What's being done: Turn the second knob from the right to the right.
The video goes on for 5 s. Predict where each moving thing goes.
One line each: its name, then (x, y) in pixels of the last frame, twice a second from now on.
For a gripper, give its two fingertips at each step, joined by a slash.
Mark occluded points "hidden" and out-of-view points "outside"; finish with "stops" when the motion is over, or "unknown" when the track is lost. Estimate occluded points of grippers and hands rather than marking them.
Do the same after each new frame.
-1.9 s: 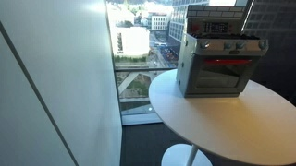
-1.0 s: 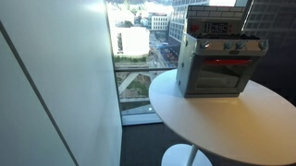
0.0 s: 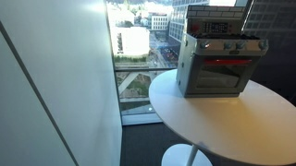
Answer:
gripper: outside outside outside/(286, 4) outside/(283, 6) outside/(283, 8) (292, 28)/(268, 20) (277, 38)/(255, 30) (265, 40)/(246, 31) (255, 41)/(238, 33) (251, 43)/(234, 34) (248, 43)/(232, 34)

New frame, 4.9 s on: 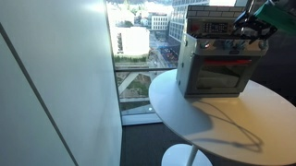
gripper: (248, 43)/(232, 34) (246, 43)/(231, 34) (243, 44)/(233, 38) (241, 44)/(236, 41) (241, 45)/(236, 41) (241, 45)/(237, 41) (241, 45)/(238, 40) (241, 45)/(239, 40) (241, 46)/(239, 40) (242, 45)/(240, 38) (249, 40)/(245, 23)

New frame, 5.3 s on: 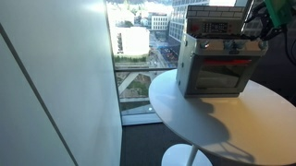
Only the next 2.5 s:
gripper: (251, 40)/(247, 23) (261, 44)/(251, 28) (279, 43)/(262, 28) outside/(273, 32) outside/(286, 40) outside

